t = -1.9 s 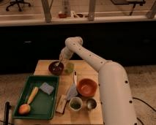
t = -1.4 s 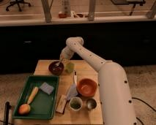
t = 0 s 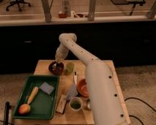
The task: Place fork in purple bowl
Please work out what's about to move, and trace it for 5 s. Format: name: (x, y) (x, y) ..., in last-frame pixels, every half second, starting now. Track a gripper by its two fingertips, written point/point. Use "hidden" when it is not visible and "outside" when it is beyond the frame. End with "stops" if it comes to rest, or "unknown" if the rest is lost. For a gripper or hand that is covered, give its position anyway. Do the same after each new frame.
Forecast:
silver fork: (56, 63) (56, 64) (56, 65) (57, 65) (58, 66) (58, 66) stops
robot's right gripper: (58, 63)/(57, 63) (57, 65)/(56, 64) (60, 67)/(53, 62) (62, 69)/(50, 61) (62, 69)/(51, 61) (63, 68)/(51, 60) (63, 68)/(52, 60) (63, 68)/(52, 60) stops

